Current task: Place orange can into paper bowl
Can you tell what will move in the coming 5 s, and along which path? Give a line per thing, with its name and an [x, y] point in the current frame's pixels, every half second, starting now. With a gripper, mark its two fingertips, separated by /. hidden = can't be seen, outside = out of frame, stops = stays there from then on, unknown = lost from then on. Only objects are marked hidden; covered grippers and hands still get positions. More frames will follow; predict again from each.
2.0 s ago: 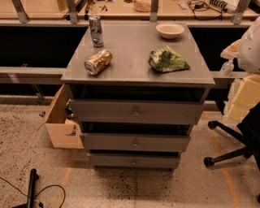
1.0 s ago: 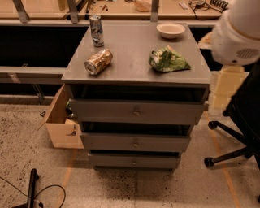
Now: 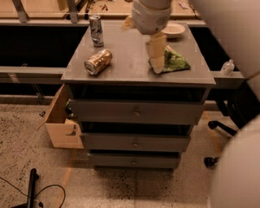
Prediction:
orange can: [98, 62] [98, 62] [98, 62] [98, 62] [98, 62] [97, 62] [94, 61] [96, 57] [103, 46] [123, 35] [142, 24]
robot gripper: [122, 28]/[158, 72] [111, 25]/[149, 66] [99, 23]/[141, 60] [86, 21]/[130, 54] [69, 22]/[116, 49] [73, 37]/[111, 59] [82, 53]/[104, 68] [89, 51]/[104, 64] [97, 39]/[110, 56] [118, 28]/[128, 46] [139, 17]/[145, 37]

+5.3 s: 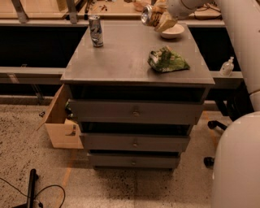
orange can: [155, 17] [164, 12] [173, 9] [180, 8] [181, 10] [182, 12] [181, 13] [178, 12] [175, 11] stops
robot gripper: [153, 10]/[156, 31] [161, 7]/[163, 26] [171, 4]/[169, 21] [180, 3]/[173, 18] [183, 5]/[173, 18] [187, 7]/[173, 18] [187, 7]/[171, 17] [185, 6]/[169, 17] [183, 5]/[166, 16] stops

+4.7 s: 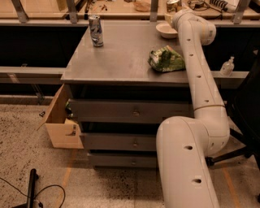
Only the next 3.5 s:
orange can: [175, 11] [175, 12] [174, 22] [174, 30] [174, 28] [174, 25] stops
white paper bowl: [170, 31] [170, 31] [172, 33] [174, 34] [175, 33] stops
robot gripper: [182, 5]/[165, 16] [182, 5]/[165, 16] [188, 5]/[159, 21] [193, 4]/[155, 24] [192, 3]/[159, 22] [190, 2]/[163, 19] [199, 0]/[179, 10] [211, 0]/[193, 1]

